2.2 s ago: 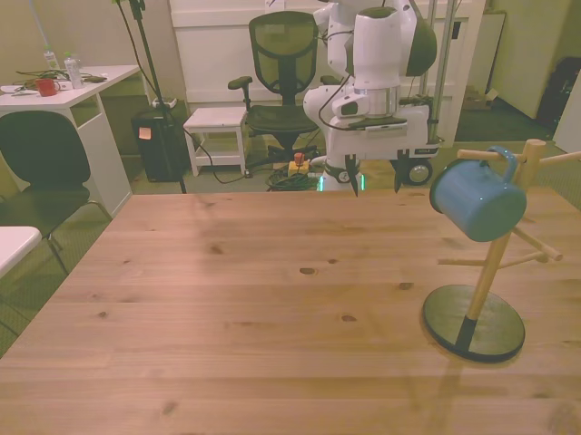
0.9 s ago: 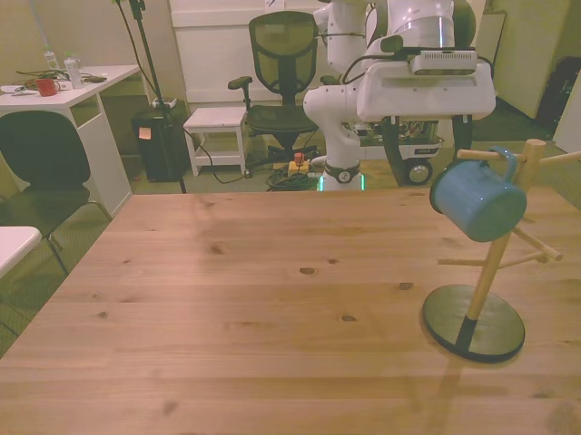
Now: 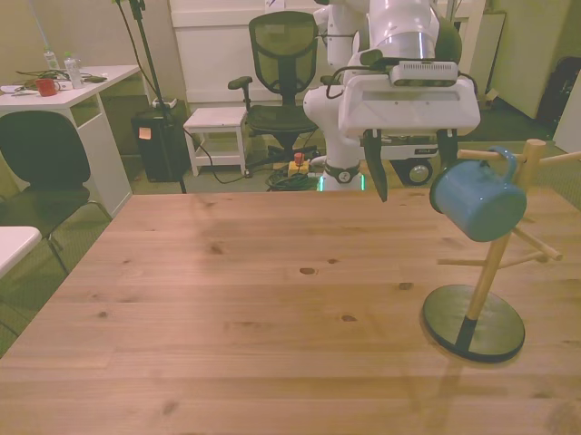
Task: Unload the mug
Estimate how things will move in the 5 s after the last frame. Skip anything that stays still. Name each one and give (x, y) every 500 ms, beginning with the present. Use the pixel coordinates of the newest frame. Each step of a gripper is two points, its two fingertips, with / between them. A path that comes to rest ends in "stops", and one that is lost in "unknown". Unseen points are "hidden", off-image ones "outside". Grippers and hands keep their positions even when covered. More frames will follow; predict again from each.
blue enamel mug: (478, 198) (478, 198) (479, 198) (479, 198) (483, 202) (482, 204) (478, 198) (474, 190) (471, 182) (455, 173) (374, 173)
gripper: (389, 192)/(444, 191) (416, 207)/(473, 202) (417, 207)/(473, 201) (423, 205)/(465, 200) (435, 203)/(453, 201) (432, 197)/(450, 194) (443, 185)/(444, 185) (439, 175)/(440, 175) (444, 161)/(445, 161) (432, 151)/(433, 151) (371, 145)/(372, 145)

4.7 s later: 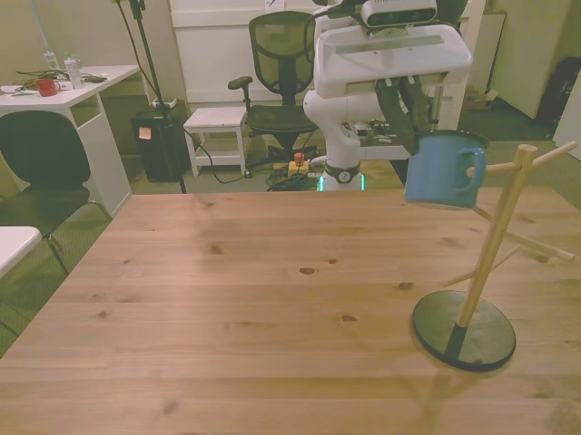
blue enamel mug: (445, 169) (327, 177) (307, 196) (308, 216) (300, 239) (289, 239) (285, 243) (281, 247) stops
gripper: (421, 146)/(422, 146) (309, 150)/(310, 150) (278, 174)/(279, 174) (288, 204)/(289, 203) (283, 228)/(284, 228) (271, 227)/(271, 227) (262, 233)/(263, 233) (263, 235)/(263, 235) (265, 235)/(267, 235) (261, 210)/(282, 210) (299, 177)/(342, 170)

